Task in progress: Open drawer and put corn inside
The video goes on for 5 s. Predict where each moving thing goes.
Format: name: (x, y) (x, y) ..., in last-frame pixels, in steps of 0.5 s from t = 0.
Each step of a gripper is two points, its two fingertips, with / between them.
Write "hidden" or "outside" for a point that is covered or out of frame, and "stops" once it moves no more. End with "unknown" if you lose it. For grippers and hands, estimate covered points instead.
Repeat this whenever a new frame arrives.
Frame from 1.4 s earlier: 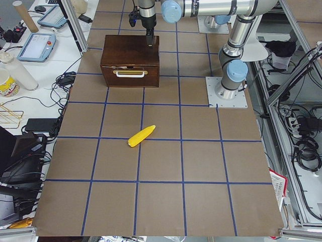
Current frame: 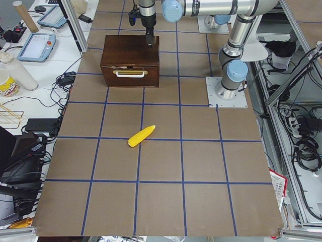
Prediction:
robot's left gripper: (151, 48)/(152, 37) (150, 49)/(151, 39) (147, 54)/(147, 44) (142, 68)/(143, 56) (135, 80)/(136, 67) (128, 84)/(129, 70) (126, 85)/(127, 71) (125, 86)/(127, 72) (126, 87)/(128, 74) stops

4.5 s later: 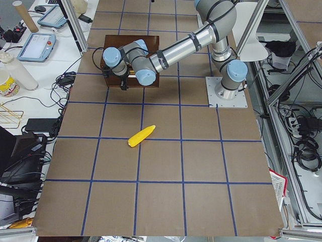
wooden drawer with white handle: (130, 72) (130, 72) (130, 72) (130, 72) (130, 72) (130, 73) (130, 74) (130, 74) (130, 76) (130, 77) (130, 79)
robot's left gripper: (127, 87)/(129, 74) (128, 88)/(129, 75) (128, 89)/(130, 76) (129, 89)/(131, 76) (130, 91)/(131, 78) (129, 92)/(131, 79) (129, 93)/(131, 80) (129, 94)/(131, 81) (129, 95)/(132, 82) (129, 98)/(132, 84) (129, 100)/(132, 86)

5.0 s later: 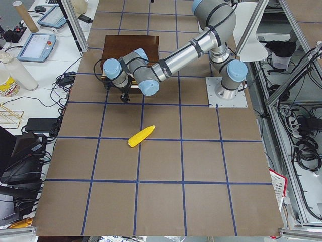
robot's left gripper: (129, 100)/(132, 86) (128, 101)/(131, 87) (129, 103)/(132, 90) (128, 105)/(131, 91) (128, 108)/(131, 94) (127, 110)/(130, 96) (127, 112)/(130, 97) (130, 123)/(129, 108) (134, 135)/(130, 120) (139, 138)/(132, 125) (141, 138)/(134, 126)

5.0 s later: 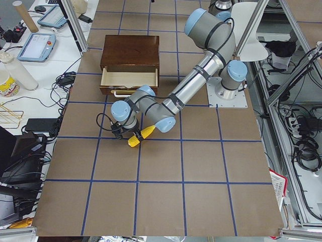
yellow corn cob: (141, 136) (141, 136) (141, 136) (139, 134) (135, 127) (132, 121) (129, 108) (126, 91) (125, 81) (125, 79) (124, 77)
robot's left gripper: (142, 138)/(134, 126) (144, 140)/(137, 128) (144, 142)/(137, 130) (142, 141)/(138, 134) (138, 135)/(136, 132) (132, 127)/(130, 123) (125, 112)/(125, 108) (122, 92)/(122, 89) (123, 80)/(123, 76) (123, 76)/(124, 72) (122, 77)/(123, 74)

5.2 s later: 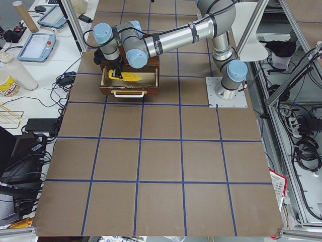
robot's left gripper: (121, 78)/(123, 75) (123, 80)/(124, 77) (125, 81)/(126, 77) (125, 84)/(127, 74) (124, 83)/(126, 72) (123, 78)/(125, 65) (125, 64)/(128, 52) (131, 50)/(134, 39) (140, 42)/(142, 31) (145, 42)/(147, 32) (147, 43)/(148, 32)

